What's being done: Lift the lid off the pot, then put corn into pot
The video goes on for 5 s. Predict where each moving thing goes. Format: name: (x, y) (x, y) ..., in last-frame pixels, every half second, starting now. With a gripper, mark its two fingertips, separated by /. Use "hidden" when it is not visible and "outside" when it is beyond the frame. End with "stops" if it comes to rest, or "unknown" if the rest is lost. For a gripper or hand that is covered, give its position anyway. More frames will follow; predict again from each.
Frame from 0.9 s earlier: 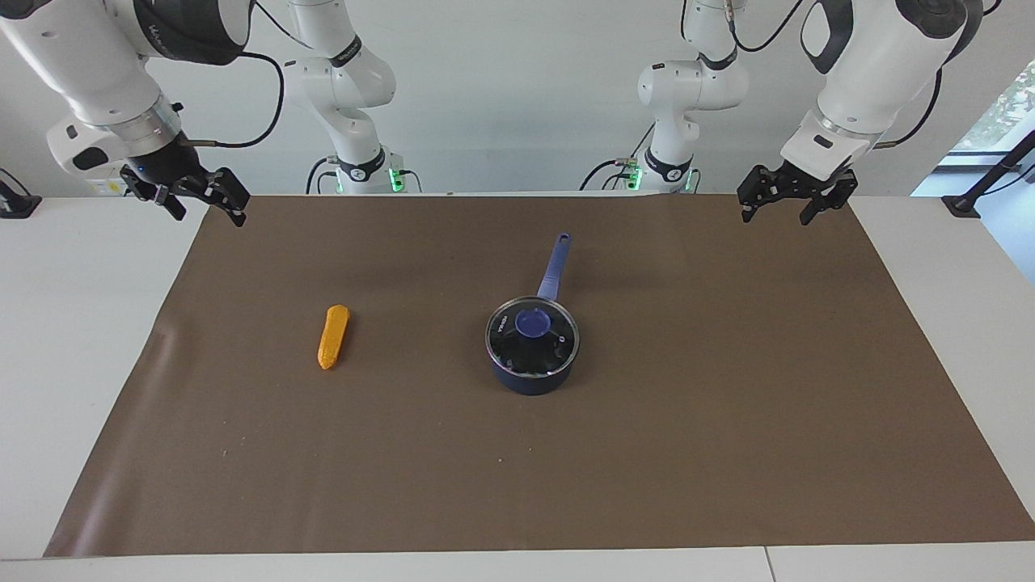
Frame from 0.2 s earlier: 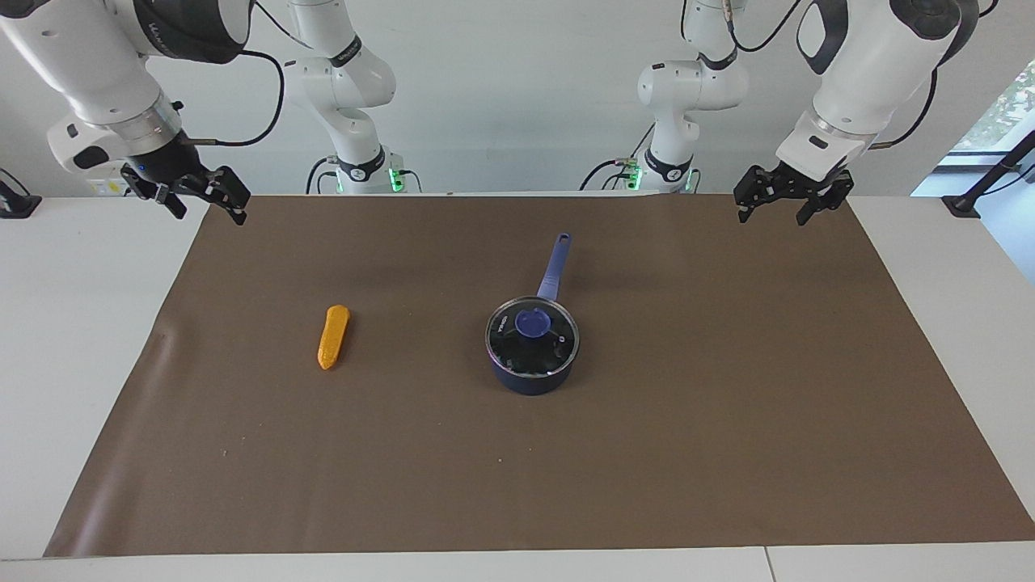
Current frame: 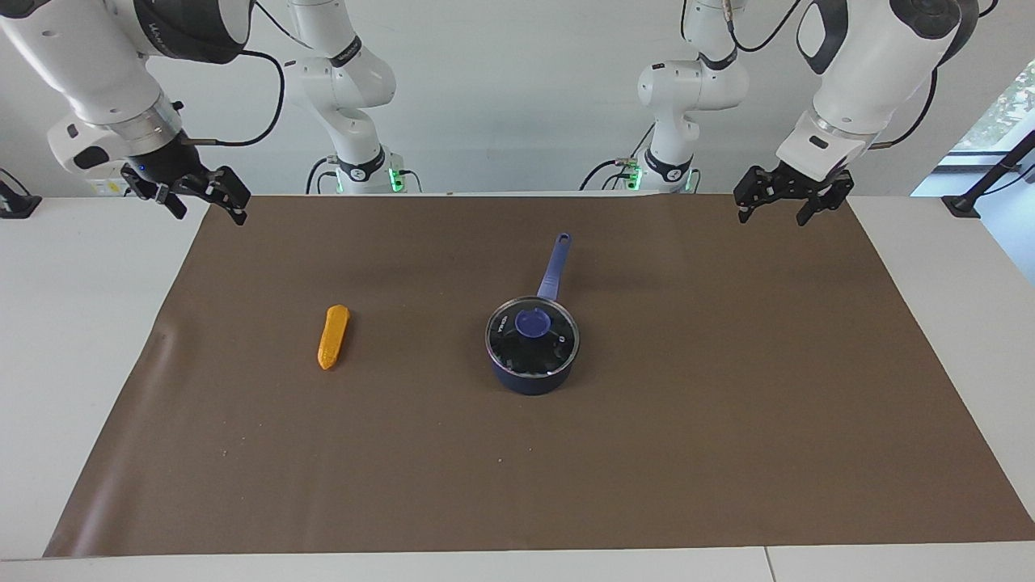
yellow corn cob: (333, 336) (333, 336) (333, 336) (333, 336) (333, 336) (333, 339) (332, 340) (342, 342) (343, 343) (349, 344) (460, 336)
glass lid with blue knob: (532, 335) (532, 335) (532, 335) (532, 335) (532, 335) (532, 335) (532, 335) (532, 335) (532, 335) (543, 321) (690, 328)
robot's left gripper: (738, 219)/(792, 221) (620, 234)/(673, 237) (525, 297)/(576, 298) (509, 313)/(557, 313) (508, 323)/(556, 321) (506, 327)/(554, 324) (511, 330)/(552, 326) (515, 331)/(549, 328) (514, 331)/(548, 327) (542, 305)/(578, 299) (692, 308)/(729, 307)
robot's right gripper: (185, 216)/(241, 222) (242, 270)/(294, 274) (296, 321)/(341, 325) (313, 327)/(356, 331) (321, 334)/(352, 335) (327, 329)/(344, 330) (328, 332)/(347, 332) (337, 331)/(357, 331) (337, 331)/(357, 331) (358, 331)/(377, 332) (472, 317)/(492, 318)

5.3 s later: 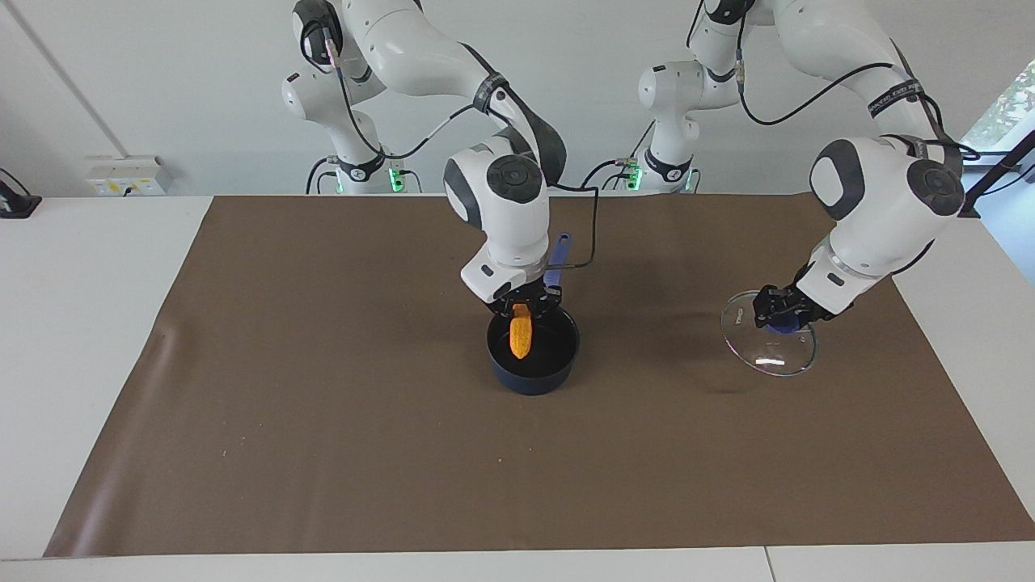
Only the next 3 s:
yellow corn cob: (521, 331) (530, 337) (542, 347) stops
robot's left gripper: (757, 322)/(792, 323) (757, 334)/(789, 336) (749, 335)/(780, 337) (746, 334)/(780, 336) (757, 323)/(803, 326) (766, 272)/(819, 274) (751, 230)/(804, 231)
robot's right gripper: (511, 321)/(531, 322) (526, 334)/(545, 334) (514, 334)/(543, 335) (411, 309)/(463, 317) (240, 225)/(300, 228) (209, 217)/(267, 220) (198, 212)/(256, 214)

